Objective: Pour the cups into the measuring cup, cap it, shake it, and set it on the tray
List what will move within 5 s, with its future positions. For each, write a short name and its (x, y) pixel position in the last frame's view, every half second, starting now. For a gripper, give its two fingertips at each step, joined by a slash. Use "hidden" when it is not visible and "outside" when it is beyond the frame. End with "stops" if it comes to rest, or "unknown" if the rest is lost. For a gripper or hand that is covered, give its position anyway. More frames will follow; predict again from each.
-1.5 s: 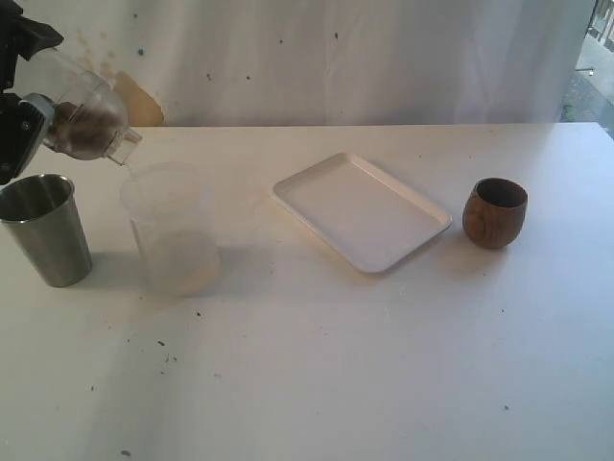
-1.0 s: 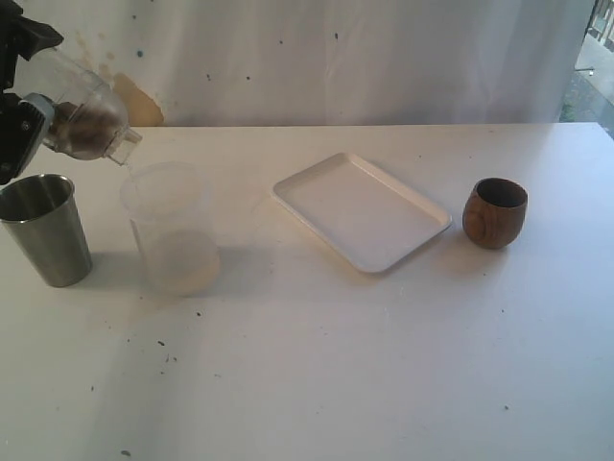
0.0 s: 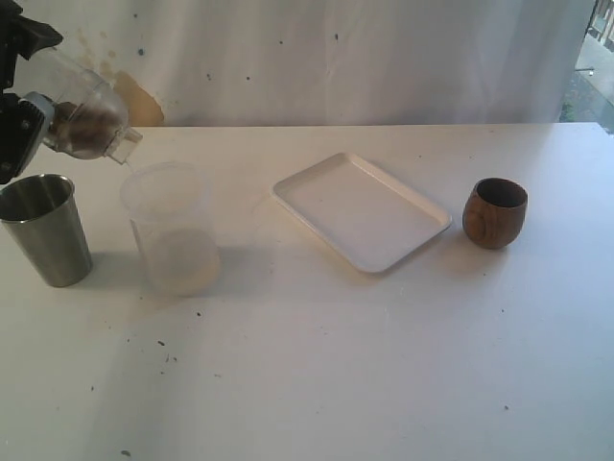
clear lidded measuring shaker: (71, 103) (71, 103) (70, 99) (32, 41) (56, 10) (231, 43) (377, 104) (390, 144) (379, 161) stops
robot's left gripper: (52, 33)/(23, 98) (52, 32)/(23, 98) (52, 28)/(27, 96) outside/(93, 18) outside (260, 13)/(313, 41) (388, 109)/(442, 143) (363, 136)/(416, 150) (360, 143)/(423, 166) (363, 72)/(436, 96) (389, 5)/(399, 8)

